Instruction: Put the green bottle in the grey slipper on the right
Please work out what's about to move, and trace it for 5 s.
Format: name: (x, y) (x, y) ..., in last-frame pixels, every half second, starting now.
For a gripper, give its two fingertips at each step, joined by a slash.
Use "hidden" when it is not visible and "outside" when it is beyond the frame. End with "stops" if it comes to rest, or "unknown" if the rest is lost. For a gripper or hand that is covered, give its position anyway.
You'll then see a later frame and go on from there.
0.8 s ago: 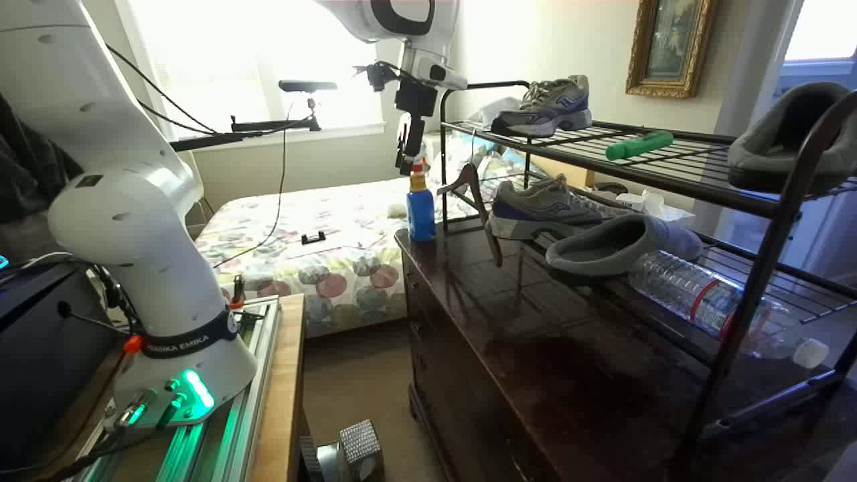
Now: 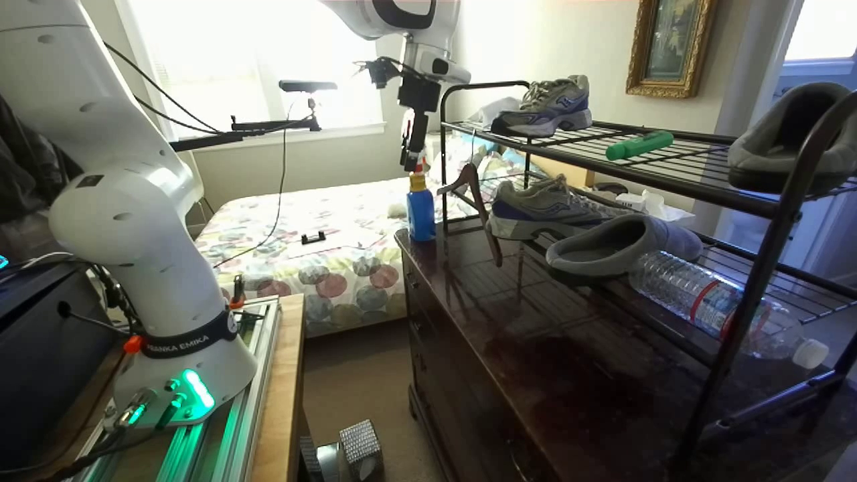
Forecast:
gripper: (410, 172)/(406, 167) (463, 68)/(455, 80) outside outside outside outside (665, 22)/(613, 38) (646, 81)/(602, 87) (658, 94)/(607, 98) (659, 102)/(607, 104) (661, 128)/(607, 127)

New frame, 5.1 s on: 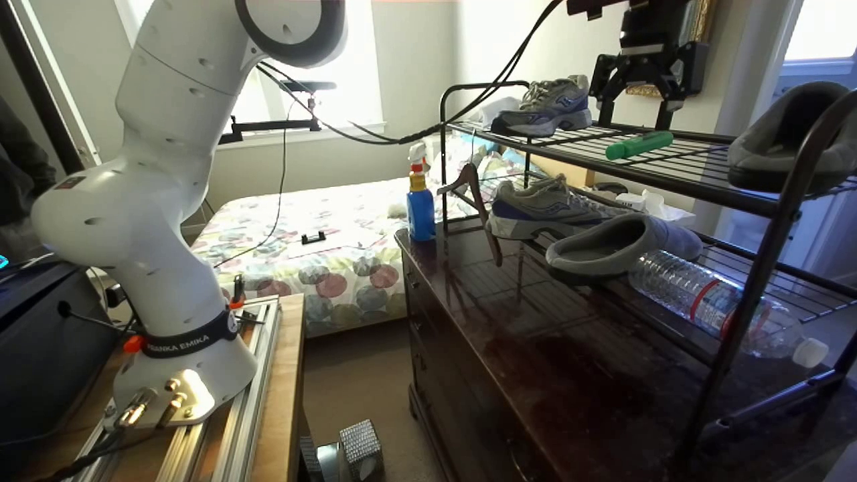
green bottle: (639, 145) (639, 145) (637, 142) (627, 123) (652, 104) (680, 92) (719, 102) (747, 97) (766, 104) (785, 126) (795, 142)
gripper: (661, 131)/(607, 129) (649, 150)/(613, 147) (642, 154)/(619, 151) (626, 128)/(604, 126) (625, 75)/(600, 79) (679, 100)/(650, 106) (708, 108)/(672, 114) (769, 88)/(721, 101) (789, 102)/(736, 118) (803, 126)/(749, 140) (834, 134)/(763, 154)

